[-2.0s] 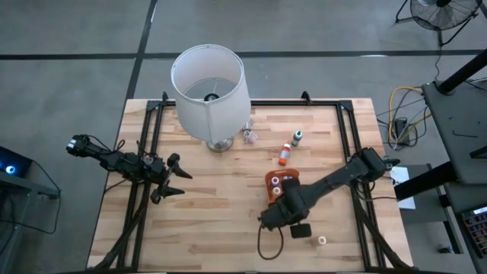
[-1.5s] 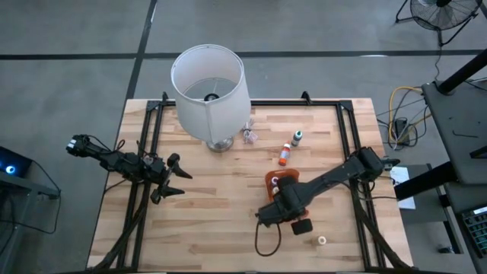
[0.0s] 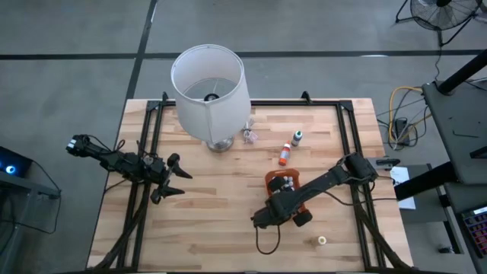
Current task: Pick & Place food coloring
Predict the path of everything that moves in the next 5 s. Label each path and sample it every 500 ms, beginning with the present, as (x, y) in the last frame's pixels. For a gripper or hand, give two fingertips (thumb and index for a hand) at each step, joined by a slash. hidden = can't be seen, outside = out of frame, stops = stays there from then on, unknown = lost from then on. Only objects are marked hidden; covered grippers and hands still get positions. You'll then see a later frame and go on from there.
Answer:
robot's right gripper: (293, 197)/(291, 195) (301, 194)/(299, 192) (299, 190)/(298, 189) (303, 188)/(301, 186) (304, 189)/(300, 185) (305, 191)/(302, 185) (313, 208)/(317, 197) (328, 230)/(340, 218) (320, 235)/(336, 226) (317, 242)/(330, 231) (316, 246)/(327, 235)

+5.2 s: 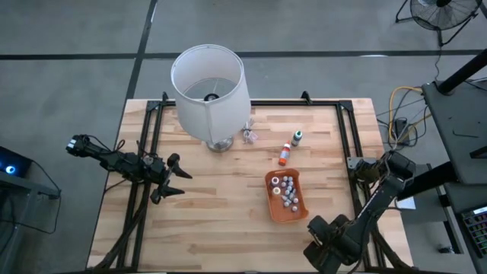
robot's right gripper: (316, 244)/(327, 233) (317, 245)/(324, 237) (320, 244)/(323, 239) (326, 239)/(328, 234) (320, 231)/(321, 225) (300, 212)/(300, 206) (285, 206)/(284, 201) (283, 204)/(282, 198) (279, 204)/(279, 199) (279, 200)/(279, 195) (278, 201)/(278, 193)

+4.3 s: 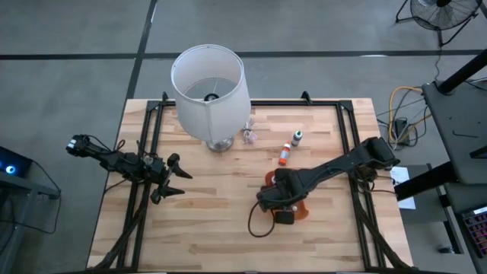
robot's right gripper: (278, 201)/(278, 196) (279, 200)/(279, 194) (279, 202)/(280, 192) (282, 200)/(283, 189) (287, 191)/(291, 180) (287, 161)/(294, 150) (295, 129)/(309, 119) (291, 132)/(305, 123) (292, 140)/(305, 132) (293, 140)/(303, 134) (293, 140)/(299, 137)

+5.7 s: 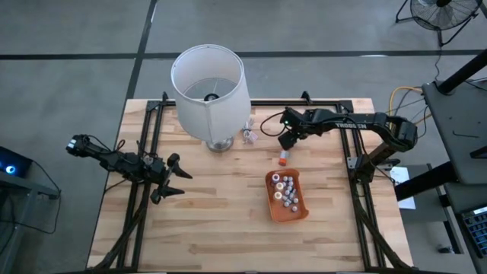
hand (passerby) on the left: outside outside outside outside outside outside outside outside outside (67, 72)/(78, 74) (79, 68)/(90, 73)
robot's right gripper: (290, 138)/(297, 132) (289, 139)/(296, 134) (291, 138)/(295, 134) (296, 137)/(300, 132) (296, 159)/(299, 153) (293, 191)/(293, 184) (286, 208)/(289, 201) (280, 210)/(283, 204) (277, 209)/(281, 204) (278, 209)/(282, 203) (278, 211)/(285, 202)

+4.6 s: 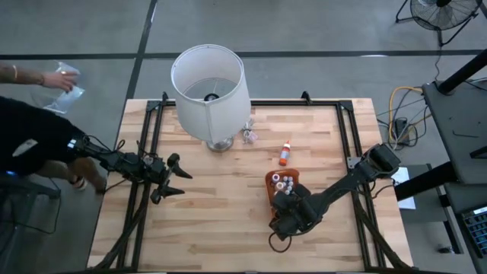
hand (passerby) on the left: (67, 72)/(78, 74) (88, 67)/(98, 71) (129, 57)/(137, 62) (160, 48)/(167, 54) (185, 40)/(190, 47) outside outside outside outside outside outside
hand (operator) on the right: outside outside outside outside outside outside outside (330, 261)/(340, 267) (318, 252)/(336, 261) (311, 246)/(333, 256) (309, 246)/(330, 255)
robot's right gripper: (279, 209)/(283, 202) (278, 211)/(286, 201) (279, 211)/(288, 198) (282, 202)/(290, 185) (286, 168)/(299, 157) (290, 141)/(304, 137) (288, 132)/(304, 136) (283, 136)/(300, 140) (279, 142)/(295, 146) (281, 143)/(297, 147) (276, 139)/(291, 143)

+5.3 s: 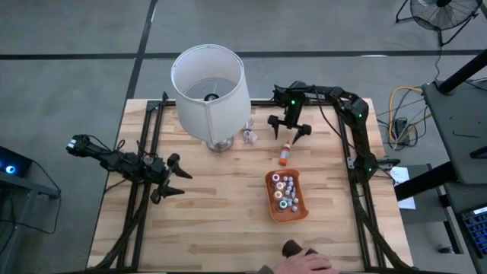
red food coloring bottle: (285, 155) (285, 155) (285, 155) (285, 155) (285, 152) (286, 146) (289, 140) (293, 157) (294, 185) (294, 194) (294, 204)
hand (operator) on the right: (307, 248)/(328, 257) (307, 250)/(327, 258) (307, 252)/(326, 260) (307, 253)/(325, 260) (311, 255)/(327, 263) (323, 263)/(332, 270) outside outside outside outside outside
robot's right gripper: (276, 140)/(291, 145) (278, 145)/(293, 149) (280, 147)/(293, 150) (281, 147)/(290, 150) (283, 148)/(288, 149) (283, 142)/(287, 143) (286, 131)/(290, 132) (288, 146)/(292, 144) (292, 173)/(295, 170) (298, 192)/(301, 187) (292, 200)/(295, 196)

